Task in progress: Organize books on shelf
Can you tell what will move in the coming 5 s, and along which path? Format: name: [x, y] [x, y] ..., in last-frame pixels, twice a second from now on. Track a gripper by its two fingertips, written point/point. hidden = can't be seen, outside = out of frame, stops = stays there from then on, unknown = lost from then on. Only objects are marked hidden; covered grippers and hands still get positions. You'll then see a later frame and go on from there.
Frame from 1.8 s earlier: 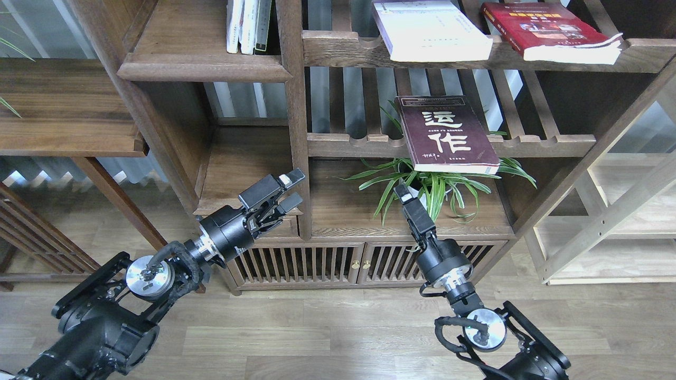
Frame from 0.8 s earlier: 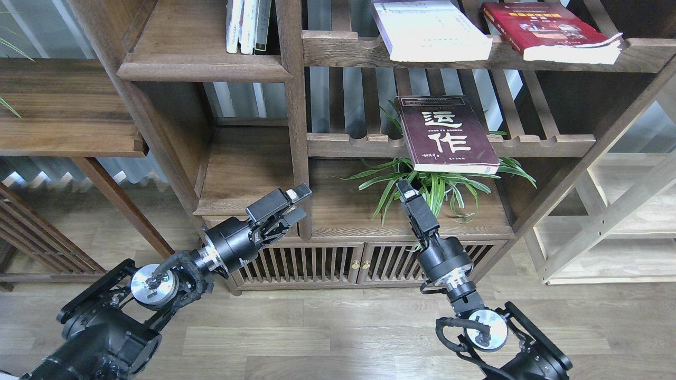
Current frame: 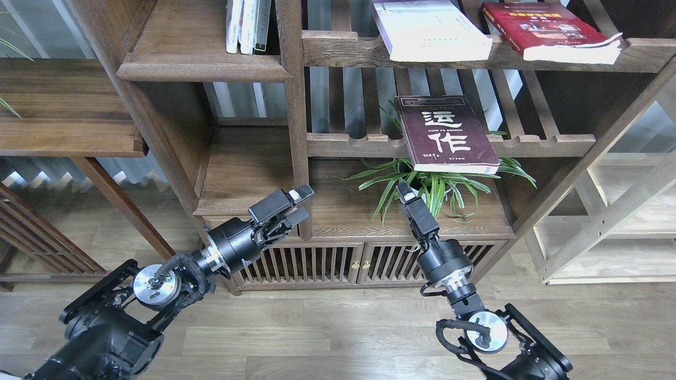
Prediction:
robot's left gripper: [302, 184]/[329, 224] [301, 186]/[328, 226] [301, 187]/[328, 227] [285, 183]/[314, 220] [252, 175]/[286, 206] [220, 183]/[256, 209] [209, 187]/[246, 212] [193, 204]/[231, 227] [178, 215]/[217, 237] [174, 219]/[213, 239] [168, 221]/[207, 241]
robot's right gripper: [426, 184]/[385, 205] [425, 182]/[384, 203] [423, 180]/[381, 202] [435, 180]/[393, 197] [455, 180]/[411, 192] [451, 170]/[408, 179] [467, 168]/[424, 174] [474, 163]/[432, 167] [473, 160]/[434, 164] [467, 158]/[435, 162] [464, 149]/[444, 152]

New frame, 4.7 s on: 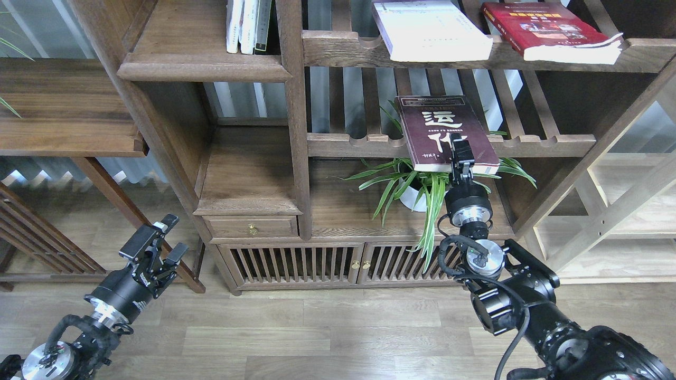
maroon book with white characters: [447, 134] [443, 131] [438, 130] [424, 146] [383, 163] [343, 208] [331, 225] [321, 234] [317, 243] [313, 249] [314, 251]
robot's left gripper: [169, 221]/[208, 240] [167, 222]/[206, 241] [162, 220]/[201, 238] [159, 220]/[199, 239] [179, 232]/[216, 255] [188, 229]/[222, 258] [210, 231]/[242, 262] [246, 233]/[278, 266] [268, 232]/[297, 266] [270, 241]/[299, 273] [277, 243]/[305, 278]
robot's right gripper: [469, 152]/[437, 156] [455, 150]/[445, 152] [441, 151]/[439, 152] [424, 166]/[423, 166] [391, 185]/[389, 186] [355, 227]/[354, 228] [344, 246]/[343, 247] [336, 253]/[335, 253] [331, 262]/[330, 263] [328, 268]/[327, 269] [328, 270]/[327, 271]

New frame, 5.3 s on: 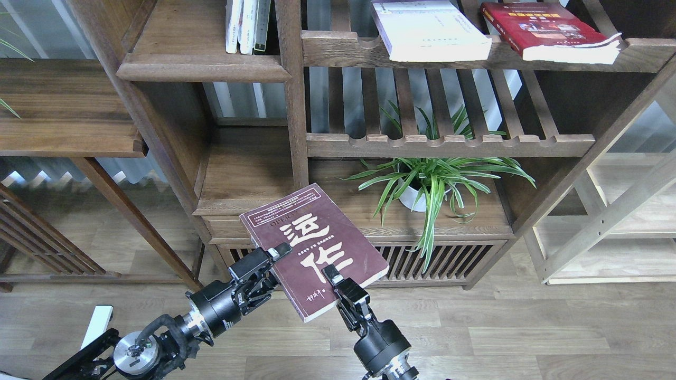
maroon book with white characters: [314, 251] [313, 252] [311, 253] [309, 253] [307, 256] [295, 259] [267, 252] [227, 228] [180, 188] [135, 148] [93, 117]
robot's left gripper: [285, 246]/[309, 276] [292, 249]/[308, 268] [293, 252]/[302, 263] [298, 257]/[299, 258] [296, 259]/[297, 259] [288, 262]/[289, 263] [261, 263]/[261, 263] [234, 237]/[235, 238] [184, 203]/[185, 203] [142, 169]/[142, 170] [88, 142]/[89, 143]
robot's right gripper: [328, 271]/[327, 271] [327, 271]/[326, 271] [326, 271]/[325, 272] [324, 273]/[323, 274] [333, 270]/[316, 281] [357, 266]/[322, 291] [438, 272]/[400, 288] [476, 285]/[436, 293] [469, 289]/[430, 297] [467, 285]/[428, 294] [464, 284]/[425, 293]

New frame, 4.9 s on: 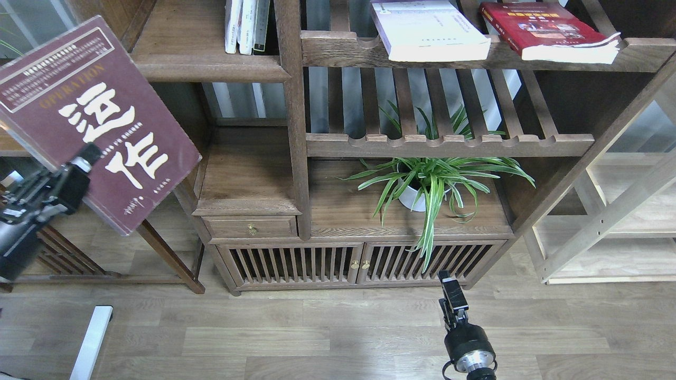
maroon book with white characters: [95, 123] [82, 86] [72, 53] [81, 31] [104, 18] [136, 12] [156, 8] [165, 4] [180, 7] [194, 11] [205, 15]
robot's left gripper: [100, 147]/[101, 148] [50, 105]/[51, 107] [49, 52]/[51, 53] [43, 21]/[44, 23] outside outside outside outside outside outside outside
robot's right gripper: [464, 285]/[425, 295] [463, 279]/[424, 288] [462, 278]/[423, 288] [461, 277]/[422, 286] [462, 278]/[422, 287] [463, 277]/[424, 286] [466, 284]/[426, 291] [469, 286]/[429, 293] [477, 289]/[437, 295] [479, 291]/[439, 297] [482, 298]/[442, 304]

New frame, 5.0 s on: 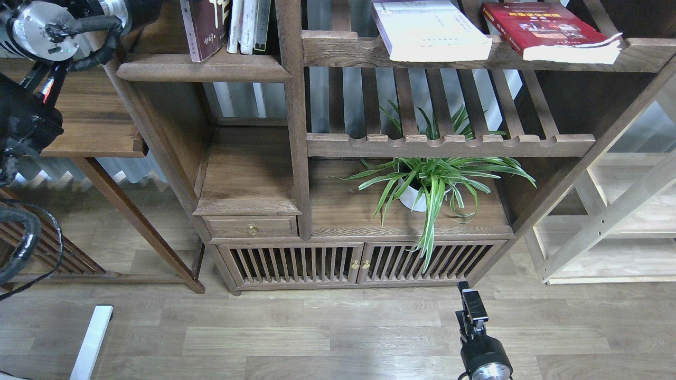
robot's left gripper: outside outside/[206, 4] outside/[219, 6] outside outside outside outside/[241, 10] [220, 64]/[258, 119] [248, 94]/[289, 140] [246, 108]/[285, 151] [241, 106]/[281, 149]
robot's right gripper: [482, 299]/[442, 305] [479, 305]/[438, 311] [467, 313]/[428, 321] [468, 318]/[429, 327] [460, 322]/[422, 333] [448, 286]/[411, 303] [466, 219]/[425, 236] [477, 177]/[434, 195] [514, 122]/[463, 138] [576, 92]/[519, 105] [578, 67]/[521, 78]

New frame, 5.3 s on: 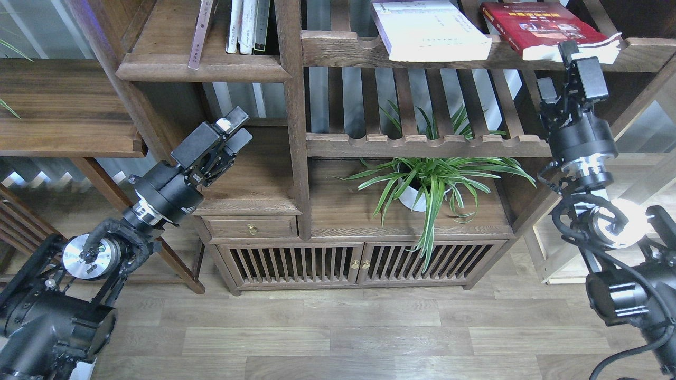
red book with yellow title: [549, 32] [549, 32] [551, 29] [597, 18] [635, 42] [633, 93] [603, 157] [522, 196] [442, 201] [366, 202] [338, 192]
robot's left gripper: [235, 103]/[276, 146] [233, 104]/[273, 147] [220, 111]/[261, 152] [211, 116]/[253, 156] [214, 124]/[254, 163] [218, 131]/[257, 170] [248, 162]/[283, 202] [283, 181]/[317, 225] [279, 195]/[314, 234] [247, 199]/[283, 238] [232, 192]/[271, 230]
robot's right gripper: [577, 62]/[521, 72] [582, 47]/[526, 56] [570, 35]/[554, 37] [593, 23]/[592, 23] [672, 32]/[671, 32] outside/[675, 92] [638, 172]/[637, 172] [555, 206]/[553, 206] [460, 201]/[458, 202] [393, 207]/[391, 207] [371, 194]/[370, 195]

